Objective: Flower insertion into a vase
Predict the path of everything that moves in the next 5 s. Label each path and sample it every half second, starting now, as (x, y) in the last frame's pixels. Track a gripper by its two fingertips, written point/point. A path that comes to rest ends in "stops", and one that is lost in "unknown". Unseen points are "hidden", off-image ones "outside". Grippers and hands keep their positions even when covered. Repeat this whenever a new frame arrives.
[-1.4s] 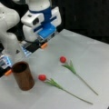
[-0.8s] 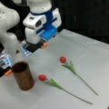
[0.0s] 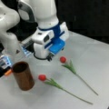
red tulip: (66, 90) (66, 90) (66, 90) (66, 90) (66, 89) (66, 89) (67, 88) (66, 85) (64, 80) (61, 69) (57, 58)
gripper: (51, 59)/(61, 50) (56, 75)/(66, 65) (61, 87)/(70, 77) (61, 93)/(70, 82) (62, 95)/(70, 85) (64, 93)/(69, 86) (66, 90)/(67, 89) (66, 88)/(67, 87) (64, 82)/(64, 82) (60, 73)/(61, 72) (56, 60)/(57, 60)

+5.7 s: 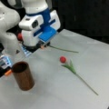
red tulip: (48, 44) (33, 43) (13, 46) (2, 48) (1, 49) (1, 50) (1, 50) (1, 51) (1, 51) stops
gripper: (47, 46)/(48, 46) (35, 45)/(36, 45) (11, 49)/(12, 48) (1, 49)/(1, 49) outside outside outside outside outside outside outside

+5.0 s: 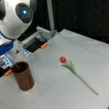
red tulip: (2, 50) (3, 53) (5, 56) (7, 58) (9, 58) (10, 59) (11, 59) stops
gripper: outside outside (3, 54)/(3, 54) (6, 57)/(7, 57) (10, 61)/(10, 60) (14, 64)/(14, 64) (16, 65)/(22, 61) (19, 64)/(29, 56) (29, 60)/(39, 51) (39, 55)/(49, 45) (47, 54)/(57, 44)

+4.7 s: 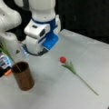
gripper: (41, 54)/(51, 44) (53, 52)/(62, 43) (64, 52)/(72, 43) (68, 57)/(77, 49) (71, 64)/(78, 55) (72, 71)/(80, 62) (73, 75)/(80, 66) (73, 78)/(80, 69) (73, 81)/(80, 71) (73, 81)/(81, 72) (75, 79)/(81, 73)

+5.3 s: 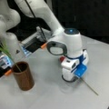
red tulip: (79, 76) (80, 74) (76, 67) (71, 57) (64, 52) (54, 45) (42, 39) (36, 38) (33, 38) (29, 39) (28, 39)
gripper: (77, 77)/(79, 75) (78, 76)/(78, 75) (75, 68)/(75, 68) (69, 59)/(69, 59) (64, 54)/(64, 54) (53, 48)/(53, 47) (41, 41)/(41, 41) (37, 39)/(37, 39) (32, 41)/(32, 41) (30, 41)/(30, 41) (27, 42)/(27, 41)

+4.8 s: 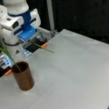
red tulip: (11, 59) (11, 59) (11, 59) (11, 59) (11, 59) (11, 60) (10, 60) (10, 60) (10, 60) (10, 60) (10, 61)
red tulip: (28, 39) (27, 39) (27, 38) (25, 40) (21, 43) (15, 45) (9, 47) (5, 47) (5, 45) (5, 45) (5, 47)
gripper: (28, 42)/(28, 41) (27, 42)/(27, 41) (27, 42)/(27, 41) (27, 41)/(27, 41) (20, 46)/(20, 46) (14, 49)/(14, 49) (8, 50)/(9, 50) (4, 49)/(5, 49) (4, 46)/(5, 46) (5, 46)/(5, 46) (3, 47)/(3, 46)

